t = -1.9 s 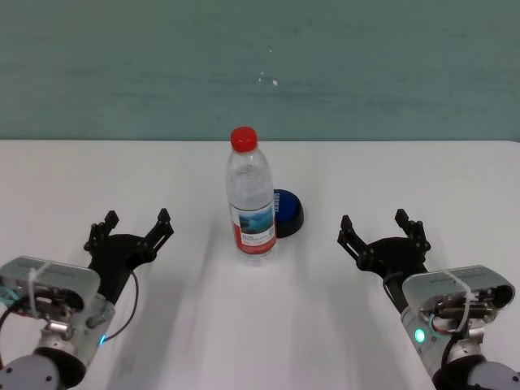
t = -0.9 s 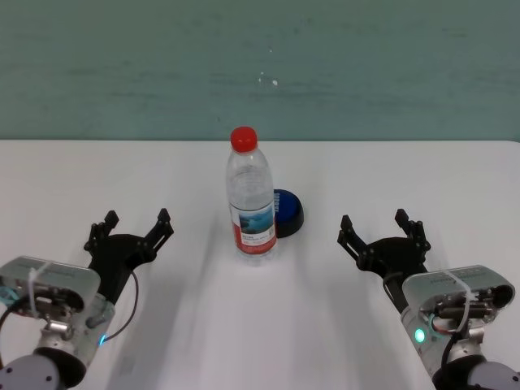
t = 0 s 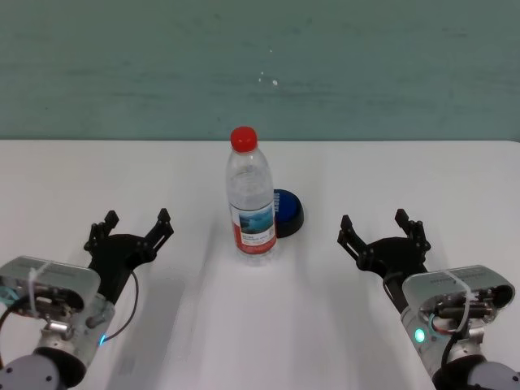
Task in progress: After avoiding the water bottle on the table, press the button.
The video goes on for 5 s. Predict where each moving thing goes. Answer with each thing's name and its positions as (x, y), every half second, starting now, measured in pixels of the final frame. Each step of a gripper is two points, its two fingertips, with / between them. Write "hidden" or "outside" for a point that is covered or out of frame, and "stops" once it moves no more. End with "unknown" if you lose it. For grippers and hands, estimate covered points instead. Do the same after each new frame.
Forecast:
left gripper: (113, 214)/(163, 211) (78, 219)/(132, 217) (65, 227)/(123, 230) (95, 219)/(154, 234) (145, 218)/(199, 242) (170, 221)/(220, 247) (171, 222)/(220, 246) (178, 218)/(226, 243) (185, 214)/(232, 239) (185, 214)/(231, 239) (153, 227)/(201, 252)

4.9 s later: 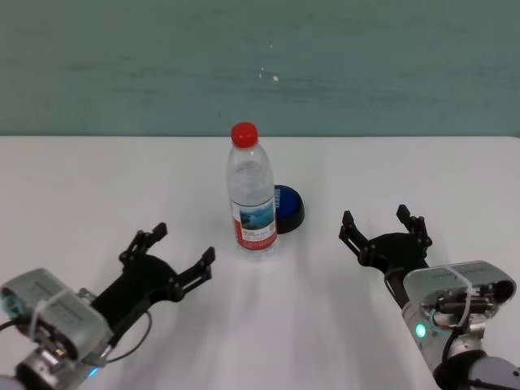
left gripper: (163, 226)/(211, 250) (111, 233)/(162, 257) (63, 215)/(115, 238) (87, 180)/(135, 204) (110, 145)/(155, 170) (134, 116)/(176, 142) (161, 116)/(201, 143) (179, 124)/(218, 151) (179, 142)/(218, 169) (173, 159)/(212, 184) (170, 168)/(209, 194)

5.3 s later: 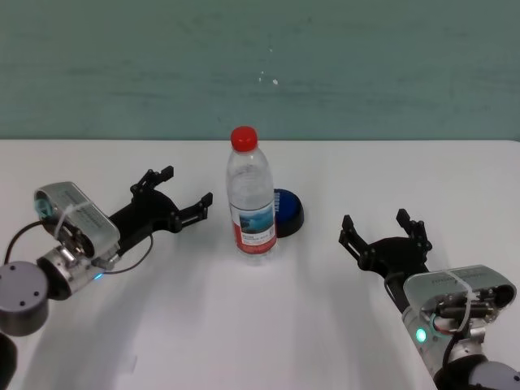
left gripper: (171, 170)/(210, 195) (171, 171)/(210, 196) (155, 173)/(194, 200) (134, 173)/(174, 201) (142, 153)/(181, 184) (147, 153)/(186, 184) (112, 172)/(154, 204) (77, 202)/(125, 233) (67, 216)/(123, 245) (125, 221)/(180, 252) (155, 227)/(210, 254)

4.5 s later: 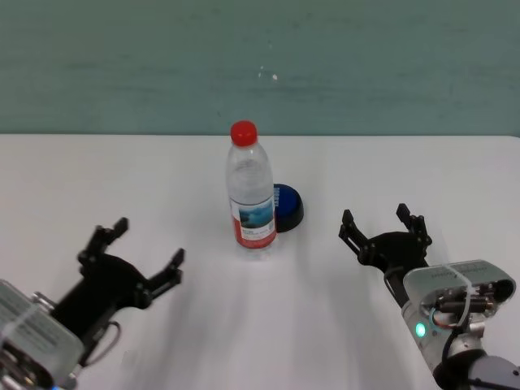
left gripper: (125, 221)/(180, 252) (155, 227)/(210, 254) (169, 235)/(223, 260) (161, 244)/(214, 267) (164, 242)/(215, 265) (175, 238)/(225, 263) (173, 237)/(224, 261) (172, 236)/(223, 261) (174, 237)/(225, 262) stops
right gripper: (347, 212)/(401, 206) (347, 213)/(401, 207) (347, 213)/(402, 207) (347, 213)/(402, 207) (347, 214)/(401, 208) (347, 214)/(401, 208) (346, 214)/(401, 208) (347, 214)/(401, 208) (347, 213)/(401, 208) (350, 203)/(405, 195) (355, 196)/(409, 182)

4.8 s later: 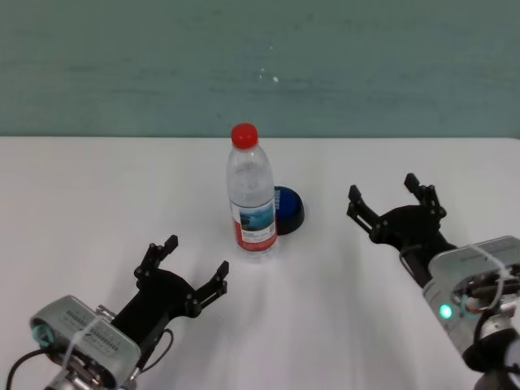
right gripper: (354, 188)/(409, 176) (355, 208)/(407, 190) (357, 228)/(405, 203) (356, 246)/(402, 215) (350, 257)/(394, 223) (344, 268)/(387, 231) (340, 275)/(382, 236) (346, 269)/(388, 231) (347, 268)/(390, 231) (341, 264)/(383, 226) (329, 237)/(371, 200)

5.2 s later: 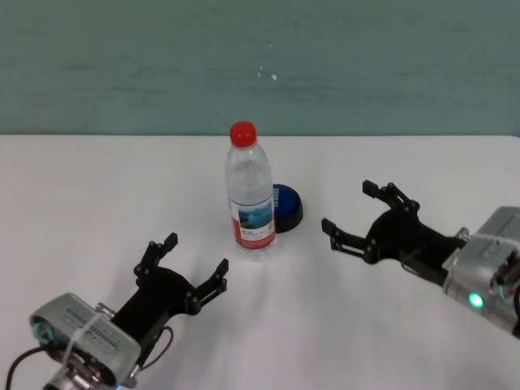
right gripper: (324, 222)/(366, 185) (317, 207)/(356, 172) (309, 192)/(347, 160) (307, 187)/(344, 158) (310, 191)/(346, 164) (316, 194)/(351, 169) (312, 183)/(347, 158) (298, 178)/(332, 152) (295, 179)/(328, 155) (287, 187)/(321, 162) (279, 198)/(314, 170)

